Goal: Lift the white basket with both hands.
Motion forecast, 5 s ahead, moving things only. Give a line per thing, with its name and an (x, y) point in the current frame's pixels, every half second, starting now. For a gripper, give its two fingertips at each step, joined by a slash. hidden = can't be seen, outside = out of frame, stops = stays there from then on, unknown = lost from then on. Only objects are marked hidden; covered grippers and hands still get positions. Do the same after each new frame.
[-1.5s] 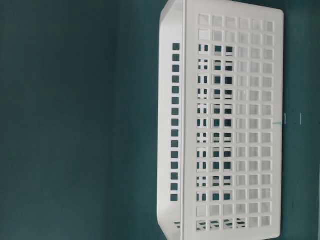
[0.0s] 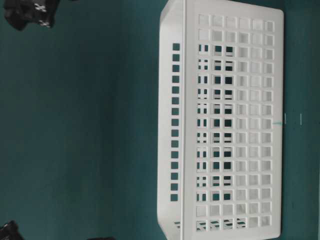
white plastic basket: (220, 121) (220, 121) (220, 121) (220, 121) (220, 120) (220, 119) (219, 121) (216, 121) (213, 121) (223, 122) (241, 124)
left gripper: (114, 239)/(114, 239) (121, 238)/(121, 239) (120, 220)/(120, 223) (187, 212)/(187, 214) (208, 206)/(208, 209) (215, 220)/(213, 239) (216, 223)/(214, 239) (213, 226)/(211, 239) (211, 230)/(208, 239) (219, 239)/(216, 239) (235, 239)/(231, 239)
right gripper: (122, 0)/(122, 0) (131, 0)/(131, 0) (148, 28)/(148, 25) (196, 41)/(196, 39) (218, 37)/(218, 34) (228, 21)/(225, 0) (226, 25)/(223, 3) (222, 24)/(219, 4) (217, 24)/(214, 5) (225, 16)/(223, 0) (250, 3)/(247, 0)

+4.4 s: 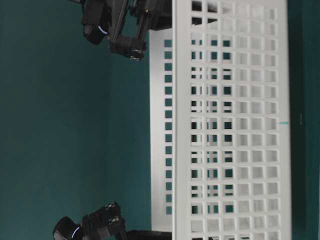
white plastic basket: (220, 121) (239, 124) (250, 124) (256, 125) (260, 125) stops
left gripper: (216, 239)/(213, 239) (233, 239)/(229, 239) (245, 239)/(242, 239) (256, 239)/(252, 239) (263, 239)/(260, 239) (264, 239)/(261, 239) (264, 239)/(262, 239) (254, 239)/(254, 239) (227, 239)/(227, 239) outside outside
right gripper: (220, 19)/(218, 0) (248, 4)/(245, 0) (260, 0)/(258, 0) (268, 0)/(265, 0) (273, 0)/(270, 0) (273, 0)/(271, 0) (274, 2)/(273, 1) (267, 9)/(267, 5) (213, 11)/(213, 7) (95, 19)/(95, 16) outside

